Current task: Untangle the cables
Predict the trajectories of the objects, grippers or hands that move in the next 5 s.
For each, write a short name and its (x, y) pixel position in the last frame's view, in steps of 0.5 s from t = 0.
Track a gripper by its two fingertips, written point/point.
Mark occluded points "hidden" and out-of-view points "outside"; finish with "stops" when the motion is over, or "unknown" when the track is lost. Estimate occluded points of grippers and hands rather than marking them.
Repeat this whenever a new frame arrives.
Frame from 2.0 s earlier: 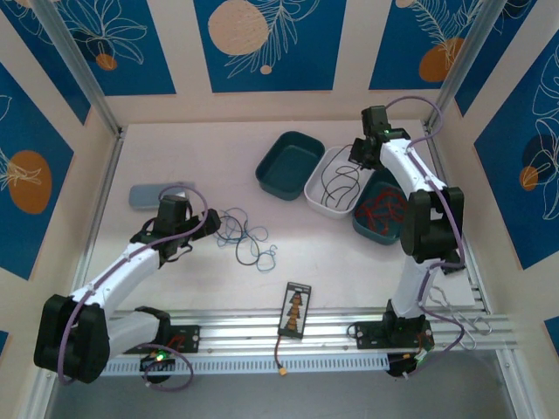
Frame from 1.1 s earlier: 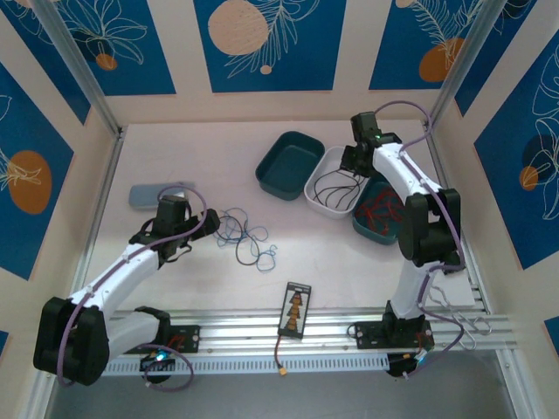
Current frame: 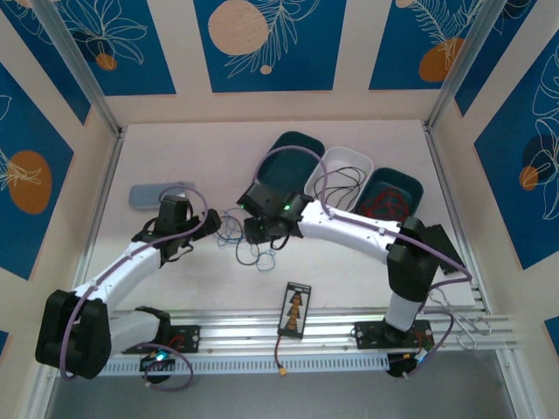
black cable: (238, 239) (238, 239) (237, 240) (237, 241) (237, 242) (237, 242) (237, 241) (237, 240) (231, 226) (235, 221) (239, 213)
blue cable: (253, 244) (253, 244) (253, 245) (253, 245) (252, 245) (252, 245) (252, 245) (252, 245) (245, 235) (248, 232) (250, 230)
blue cable: (234, 229) (234, 229) (234, 229) (234, 229) (234, 229) (234, 229) (234, 229) (234, 229) (231, 222) (231, 219) (236, 215)
robot's left gripper: (187, 231)/(213, 219) (185, 232)/(211, 219) (181, 233)/(207, 220) (178, 236)/(204, 221) (176, 237)/(202, 223) (175, 238)/(201, 224) (175, 240)/(201, 225) (175, 239)/(201, 224) (179, 237)/(204, 222) (187, 229)/(211, 216) (204, 225)/(219, 216)
robot's right gripper: (254, 233)/(263, 231) (239, 258)/(248, 253) (239, 256)/(246, 252) (237, 257)/(243, 253) (235, 259)/(242, 255) (234, 261)/(240, 257) (236, 261)/(240, 258) (238, 259)/(238, 259) (227, 235)/(227, 235) (233, 221)/(233, 221) (240, 206)/(240, 206)

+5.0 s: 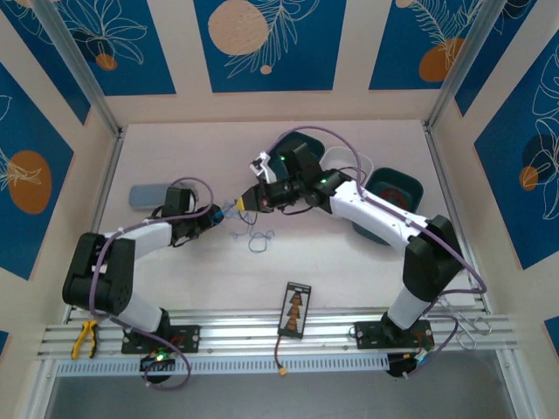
black cable: (239, 213) (247, 198) (247, 201) (244, 204) (239, 202) (257, 189) (298, 182) (333, 170) (343, 177) (341, 180) (339, 182)
blue cable: (250, 230) (259, 219) (261, 218) (260, 219) (250, 217) (241, 223) stops
blue cable: (236, 215) (247, 205) (247, 208) (244, 209) (233, 201) (227, 223) (226, 224) stops
robot's left gripper: (204, 224)/(219, 216) (203, 221)/(217, 213) (207, 201)/(229, 196) (223, 208)/(245, 207) (227, 204)/(231, 204) (204, 219)/(204, 219) (193, 224)/(206, 218) (188, 229)/(213, 218) stops
robot's right gripper: (239, 207)/(239, 207) (251, 195)/(251, 195) (250, 200)/(250, 200) (244, 203)/(245, 203) (241, 202)/(241, 202) (260, 193)/(260, 193) (293, 182)/(293, 182) (327, 160)/(327, 160) (334, 174)/(335, 174) (324, 184)/(330, 184) (314, 183)/(330, 182)

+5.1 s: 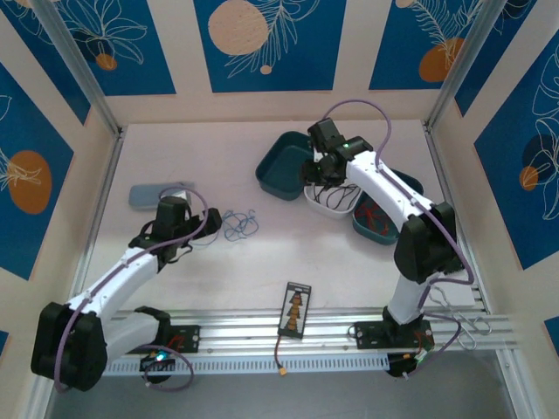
blue cable: (242, 223) (242, 223) (242, 223) (242, 223) (243, 223) (247, 217) (266, 204) (274, 191) (275, 176) (277, 172) (279, 170)
blue cable: (226, 229) (226, 229) (226, 229) (226, 229) (226, 229) (230, 232) (249, 229) (258, 227) (270, 224) (283, 226) (285, 225)
robot's left gripper: (187, 226)/(214, 216) (200, 226)/(223, 217) (206, 224)/(225, 216) (212, 223)/(229, 215) (217, 220)/(224, 217) (212, 221)/(214, 220) (210, 225)/(210, 225) (209, 223)/(221, 217) (219, 221)/(236, 220) (248, 223)/(264, 232) (269, 215)/(283, 224)
robot's right gripper: (306, 181)/(324, 180) (264, 209)/(278, 208) (241, 231)/(255, 228) (238, 239)/(252, 236) (251, 237)/(251, 237) (274, 217)/(274, 217) (288, 196)/(289, 196) (290, 186)/(291, 186) (286, 160)/(286, 160) (286, 155)/(286, 155) (288, 154)/(289, 153)

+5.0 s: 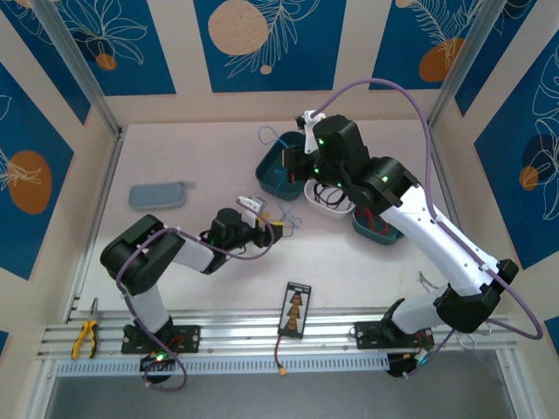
blue cable: (279, 170) (281, 168) (283, 162) (285, 157) (298, 152) (314, 146) (330, 140) (301, 135) (293, 139) (282, 137) (284, 139)
blue cable: (285, 225) (282, 224) (288, 226) (293, 227) (283, 228) (268, 230) (253, 232) (245, 235) (227, 229) stops
robot's left gripper: (269, 215)/(283, 224) (270, 224)/(275, 227) (263, 228)/(263, 229) (262, 210)/(282, 219) (277, 189)/(296, 199) (277, 202)/(283, 203) (248, 215)/(249, 215) (234, 199)/(255, 199) (213, 199)/(240, 202) (203, 213)/(231, 215) (200, 218)/(228, 218)
robot's right gripper: (288, 154)/(288, 154) (292, 149)/(292, 149) (302, 143)/(302, 143) (298, 135)/(298, 135) (286, 138)/(287, 138) (288, 132)/(288, 132) (323, 118)/(324, 118) (322, 127)/(322, 127) (306, 128)/(306, 128) (287, 122)/(288, 122) (293, 121)/(294, 121)

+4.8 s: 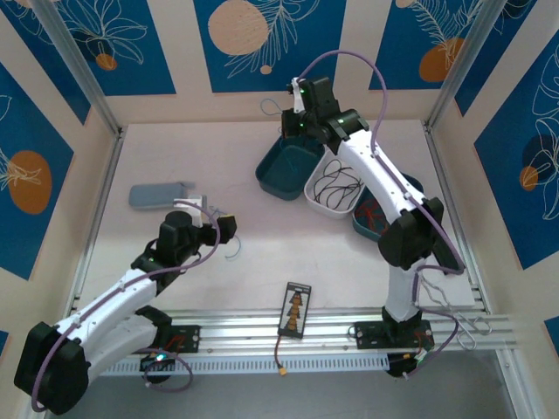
blue cable: (282, 135) (286, 144) (287, 153) (286, 162) stops
blue cable: (224, 229) (224, 229) (224, 229) (224, 229) (224, 229) (224, 229) (224, 229) (224, 228) (225, 228) (228, 223) (232, 216)
robot's left gripper: (202, 216)/(230, 216) (198, 219)/(227, 219) (197, 219)/(226, 219) (193, 228)/(222, 225) (183, 233)/(212, 226) (173, 230)/(198, 220) (178, 228)/(201, 218) (177, 228)/(201, 216) (177, 228)/(203, 216) (178, 229)/(204, 216) (185, 236)/(209, 223)
robot's right gripper: (288, 120)/(288, 120) (295, 128)/(296, 128) (296, 150)/(297, 150) (295, 156)/(303, 156) (283, 176)/(294, 176) (244, 212)/(255, 209) (236, 244)/(248, 240) (234, 242)/(244, 238) (243, 238)/(244, 238) (249, 235)/(249, 235) (260, 220)/(260, 220)

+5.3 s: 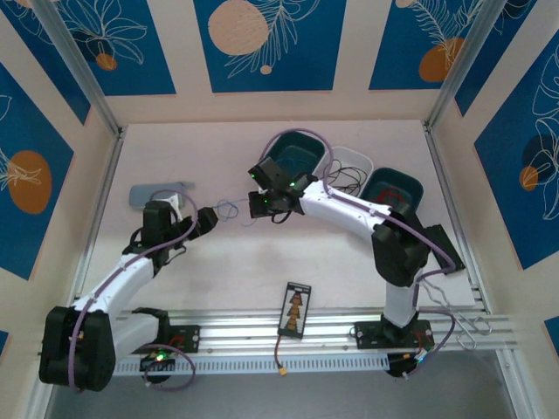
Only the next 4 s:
blue cable: (234, 210) (240, 202) (249, 197) (253, 186) (249, 184) (249, 185) (249, 185) (253, 183) (265, 178)
robot's left gripper: (191, 226)/(213, 215) (184, 229)/(204, 217) (201, 228)/(216, 224) (215, 212)/(228, 214) (229, 200)/(239, 207) (237, 203)/(242, 210) (236, 200)/(243, 208) (241, 207)/(241, 207) (240, 203)/(240, 203)
robot's right gripper: (258, 207)/(258, 207) (259, 190)/(259, 189) (268, 176)/(268, 176) (271, 164)/(271, 164) (269, 157)/(269, 157) (269, 158)/(269, 158) (269, 157)/(269, 157) (275, 150)/(275, 150) (301, 150)/(301, 150)

